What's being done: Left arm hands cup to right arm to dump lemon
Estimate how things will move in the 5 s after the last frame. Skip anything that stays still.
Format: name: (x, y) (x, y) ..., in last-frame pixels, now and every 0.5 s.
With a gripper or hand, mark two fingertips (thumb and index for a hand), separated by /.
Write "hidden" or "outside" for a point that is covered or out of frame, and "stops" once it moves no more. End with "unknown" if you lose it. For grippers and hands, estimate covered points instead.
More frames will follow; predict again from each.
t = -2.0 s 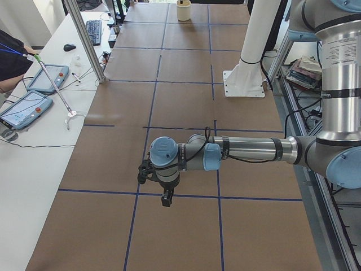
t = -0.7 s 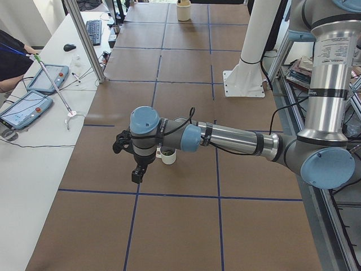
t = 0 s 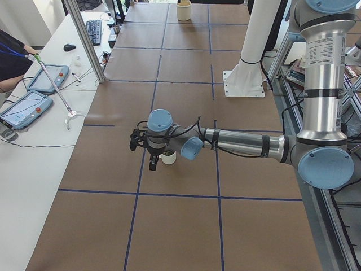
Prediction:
white mug: (168, 155) (168, 155) (168, 155) (168, 155) (168, 155) (163, 148) (156, 140) (149, 131) (147, 105) (151, 82) (158, 69)
robot's left gripper: (151, 170)/(155, 153) (161, 162)/(162, 149) (165, 162)/(166, 150) (166, 162)/(167, 153) (167, 160)/(167, 156) (166, 156)/(166, 156) (156, 150)/(156, 149) (146, 127)/(146, 127) (146, 101)/(146, 100) (153, 80)/(153, 79) (161, 69)/(161, 69)
robot's right gripper: (179, 5)/(178, 0) (179, 5)/(178, 0) (179, 5)/(178, 0) (179, 5)/(178, 0) (179, 5)/(178, 0) (179, 5)/(177, 0) (173, 2)/outside (166, 9)/(159, 4) (164, 27)/(155, 23) (171, 49)/(161, 43) (183, 58)/(172, 51)

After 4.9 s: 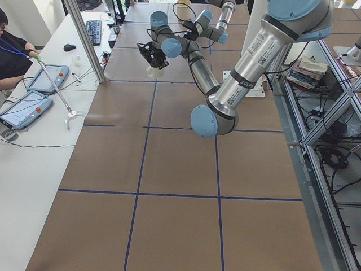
white mug: (156, 70) (165, 63) (171, 59) (174, 57) (174, 55) (174, 54) (175, 54) (176, 55) (177, 57) hidden hidden
robot's left gripper: (160, 70)/(159, 70) (170, 63)/(170, 62) (178, 59)/(178, 59) (182, 56)/(181, 55) (183, 53)/(183, 53) (183, 54)/(183, 53) (184, 54)/(183, 53) (185, 54)/(183, 52) (186, 62)/(180, 52) (175, 74)/(171, 61) (163, 101)/(164, 89)
robot's right gripper: (182, 57)/(171, 51) (184, 58)/(174, 52) (183, 58)/(173, 52) (181, 58)/(171, 51) (182, 59)/(172, 52) (183, 59)/(173, 52) (183, 59)/(173, 52) (185, 60)/(175, 54) (185, 61)/(176, 55) (183, 61)/(174, 55) (167, 52)/(161, 45)

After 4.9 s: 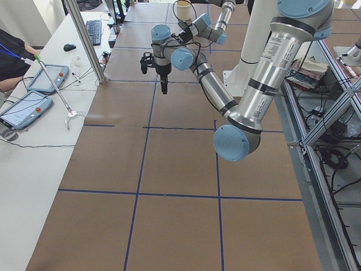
white mug: hidden hidden hidden (169, 4) (175, 3) (180, 2) (181, 1) (182, 1) hidden hidden hidden
robot's left gripper: (165, 96)/(165, 83) (160, 122)/(164, 110) (162, 133)/(166, 120) (161, 132)/(164, 119) (160, 132)/(163, 118) (159, 131)/(162, 118) (159, 129)/(162, 116) stops
robot's right gripper: (170, 54)/(164, 47) (157, 41)/(153, 34) (158, 21)/(156, 16) (171, 7)/(169, 4) (178, 5)/(177, 4) (180, 1)/(181, 5) outside/(180, 5) outside/(181, 2) outside outside outside

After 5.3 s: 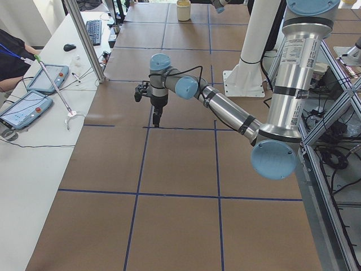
robot's left gripper: (157, 127)/(160, 114) (156, 126)/(160, 114) (156, 126)/(160, 114) (156, 126)/(159, 114) (156, 127)/(160, 114) (156, 129)/(160, 116) (156, 129)/(159, 116) (152, 120)/(157, 108) (151, 108)/(156, 96) (152, 99)/(155, 87) (154, 86)/(155, 73)
robot's right gripper: outside outside outside outside outside outside outside outside (160, 10)/(157, 8) (151, 29)/(147, 25) (149, 50)/(145, 43)

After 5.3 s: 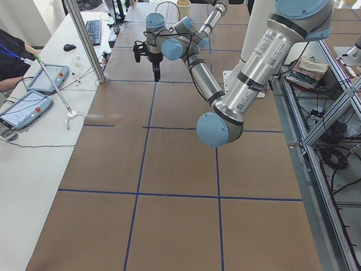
white mug: hidden (160, 61) (160, 61) (161, 62) (161, 63) (162, 64) (162, 64) (159, 65) (152, 71) (144, 84) (143, 100)
human hand on the left: (23, 77)/(21, 80) (23, 77)/(21, 80) (23, 77)/(21, 80) (23, 77)/(21, 80) (23, 77)/(21, 80) (23, 77)/(21, 80) (23, 77)/(21, 80) (23, 77)/(21, 80) (23, 77)/(21, 80) (23, 77)/(21, 80) (17, 68)/(18, 71)
human hand on the right: (36, 53)/(41, 52) (36, 53)/(41, 52) (36, 53)/(41, 52) (36, 53)/(41, 52) (36, 53)/(41, 52) (36, 53)/(41, 52) (36, 53)/(41, 52) (36, 53)/(41, 52) (36, 53)/(41, 52) (36, 53)/(41, 52) (30, 47)/(34, 46)
robot's left gripper: (159, 78)/(156, 66) (166, 68)/(163, 60) (168, 67)/(165, 59) (165, 67)/(162, 60) (165, 68)/(162, 61) (166, 69)/(164, 62) (166, 65)/(165, 65) (164, 67)/(164, 67) (155, 71)/(154, 71) (143, 86)/(143, 85) (144, 104)/(144, 104)
robot's right gripper: (155, 60)/(151, 52) (164, 66)/(159, 58) (164, 69)/(160, 60) (165, 69)/(160, 60) (166, 69)/(161, 60) (166, 69)/(162, 60) (167, 69)/(162, 59) (168, 70)/(162, 59) (169, 71)/(164, 60) (167, 67)/(161, 57) (151, 58)/(148, 49)

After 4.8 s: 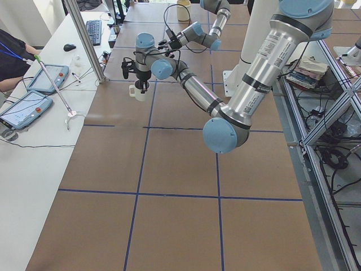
white mug: (140, 91) (147, 111) (154, 130) (161, 148) (164, 152) (167, 154) (168, 155) hidden hidden hidden hidden
human hand on the left: (23, 77)/(21, 80) (11, 57)/(13, 60) (6, 43)/(10, 46) (16, 42)/(21, 45) (18, 44)/(22, 46) stops
human hand on the right: (36, 53)/(41, 52) (23, 41)/(26, 39) (16, 33)/(18, 30) (22, 34)/(24, 31) (17, 31)/(18, 27) (10, 27)/(10, 22) (7, 32)/(6, 26) (5, 35)/(6, 30) stops
robot's left gripper: (143, 95)/(143, 95) (149, 117)/(149, 116) (159, 139)/(159, 138) (163, 151)/(163, 150) (167, 158)/(167, 158) (167, 157)/(167, 151) (162, 167)/(165, 151) (162, 194)/(168, 175) (168, 201)/(173, 181) stops
robot's right gripper: (157, 61)/(153, 52) (147, 50)/(145, 42) (146, 32)/(145, 26) (154, 20)/(152, 14) (163, 17)/(161, 11) (165, 17)/(162, 11) (166, 15)/(164, 9) (171, 10)/(169, 5) (183, 8)/(181, 3) (186, 2)/outside (186, 2)/outside

